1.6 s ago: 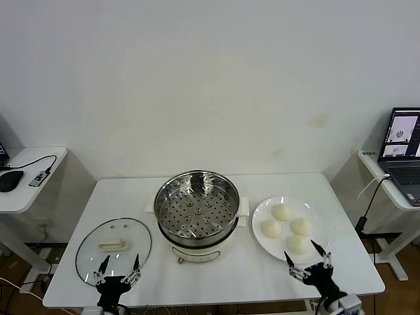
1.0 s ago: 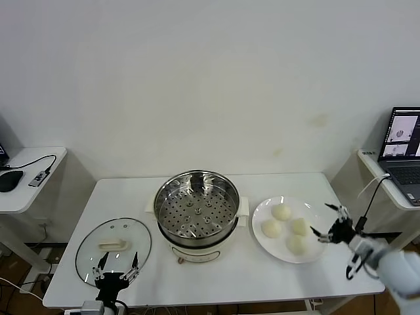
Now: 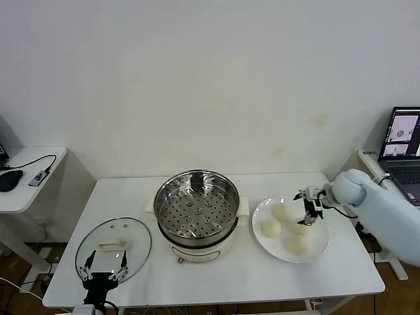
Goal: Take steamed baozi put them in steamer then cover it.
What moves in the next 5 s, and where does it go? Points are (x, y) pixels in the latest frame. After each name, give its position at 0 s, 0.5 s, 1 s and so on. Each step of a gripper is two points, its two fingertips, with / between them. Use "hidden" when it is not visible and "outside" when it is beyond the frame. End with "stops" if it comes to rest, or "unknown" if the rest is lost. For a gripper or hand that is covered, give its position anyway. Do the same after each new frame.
white baozi: (282, 212) (282, 212) (282, 212) (283, 209) (280, 200) (261, 167) (239, 169) (216, 180) (194, 191) stops
robot's left gripper: (96, 250)/(126, 251) (91, 249)/(121, 250) (88, 248)/(119, 249) (86, 248)/(117, 248) (89, 247)/(120, 248) (96, 248)/(126, 250) (90, 247)/(120, 248) (88, 246)/(119, 246) (87, 247)/(118, 247) (87, 246)/(119, 246) (86, 242)/(117, 243)
robot's right gripper: (290, 202)/(294, 224) (286, 201)/(290, 222) (283, 203)/(286, 222) (283, 205)/(285, 218) (282, 185)/(285, 199) (250, 152)/(254, 167) (205, 166)/(216, 179) (192, 180)/(206, 188) (186, 187)/(202, 193) (188, 174)/(210, 183) (220, 161)/(236, 181)

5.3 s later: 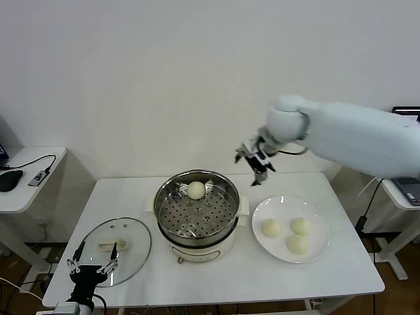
white baozi: (271, 228) (271, 228) (271, 228) (271, 228) (271, 228) (272, 221) (261, 209) (226, 203) (192, 197) (176, 202) (176, 207)
robot's right gripper: (254, 170)/(265, 194) (279, 195)/(288, 219) (277, 210)/(284, 233) (271, 217)/(277, 239) (270, 221)/(274, 239) (273, 216)/(277, 230) (263, 176)/(267, 193) (211, 167)/(214, 184) (182, 186)/(183, 203) (176, 199)/(176, 215) (178, 194)/(177, 217)

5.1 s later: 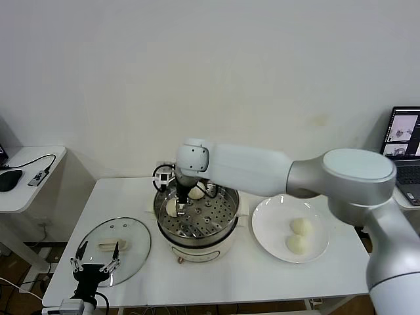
white baozi: (297, 244) (297, 244) (297, 244) (297, 244) (297, 244) (297, 244) (296, 242) (287, 226) (274, 202) (261, 178) (209, 195)
robot's left gripper: (88, 241)/(119, 242) (90, 242)/(120, 243) (89, 243)/(119, 245) (88, 243)/(119, 245) (87, 242)/(117, 243) (85, 241)/(116, 243) (84, 241)/(115, 243) (82, 241)/(113, 242) (83, 239)/(114, 241) (81, 237)/(112, 238) (80, 236)/(111, 236)
robot's right gripper: (180, 190)/(180, 214) (222, 181)/(227, 206) (276, 197)/(283, 222) (302, 224)/(311, 250) (306, 232)/(314, 257) (299, 231)/(306, 255) (291, 232)/(297, 253) (292, 232)/(296, 250) (285, 204)/(289, 222) (244, 171)/(250, 189) (198, 194)/(212, 210)

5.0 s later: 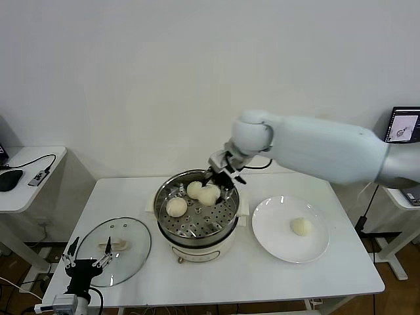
white baozi: (209, 195) (202, 210) (198, 219) (197, 224) stops
robot's right gripper: (198, 194)/(212, 210) (191, 210)/(208, 221) (188, 220)/(206, 228) (186, 209)/(210, 221) (220, 175)/(236, 196) (283, 181)/(291, 206) (318, 203)/(324, 227) (314, 213)/(319, 236) (304, 216)/(308, 238) (299, 220)/(303, 237) (301, 215)/(304, 229)

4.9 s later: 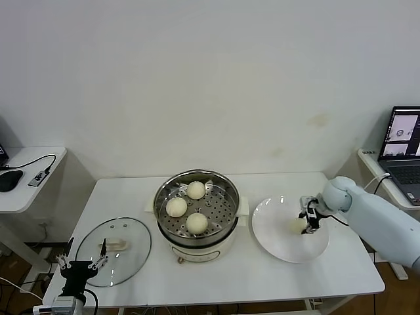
white baozi: (299, 225) (295, 203) (253, 179) (220, 185) (213, 196) (213, 200) stops
robot's left gripper: (75, 237)/(107, 238) (77, 235)/(108, 237) (78, 236)/(110, 238) (77, 236)/(108, 238) (75, 237)/(107, 238) (72, 236)/(105, 238) (71, 236)/(103, 237) (80, 234)/(111, 235) (85, 233)/(116, 235) (79, 235)/(106, 246) (94, 240)/(107, 257)
robot's right gripper: (300, 218)/(302, 232) (295, 188)/(297, 204) (249, 168)/(250, 185) (217, 180)/(217, 196) (214, 191)/(214, 207) (214, 191)/(214, 210) (219, 185)/(219, 209) (227, 178)/(220, 203) (254, 166)/(236, 187) (307, 182)/(281, 193) (356, 211)/(326, 212)

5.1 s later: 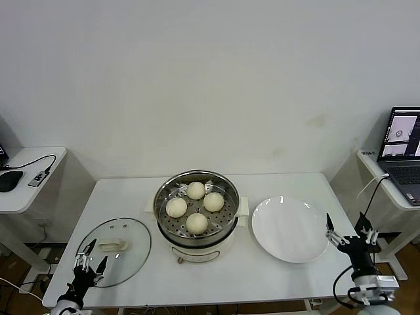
glass lid with cream handle: (114, 252) (114, 252) (114, 252) (113, 252) (101, 239) (85, 224) (102, 209) (138, 197) (168, 199) (192, 201) (196, 203)
robot's left gripper: (98, 239)/(109, 256) (107, 228)/(114, 245) (108, 221)/(114, 238) (111, 226)/(115, 234) (104, 227)/(105, 228) (80, 202)/(81, 203) (93, 175)/(95, 177) (138, 169)/(139, 171) (176, 171)/(177, 173) (192, 172)/(193, 174) (197, 173)/(197, 175)
robot's right gripper: (361, 216)/(330, 216) (366, 229)/(334, 227) (362, 235)/(331, 233) (357, 235)/(326, 233) (349, 236)/(319, 235) (344, 236)/(314, 237) (341, 236)/(310, 237) (338, 241)/(308, 240) (341, 243)/(311, 242) (337, 245)/(307, 244) (333, 249)/(304, 249)

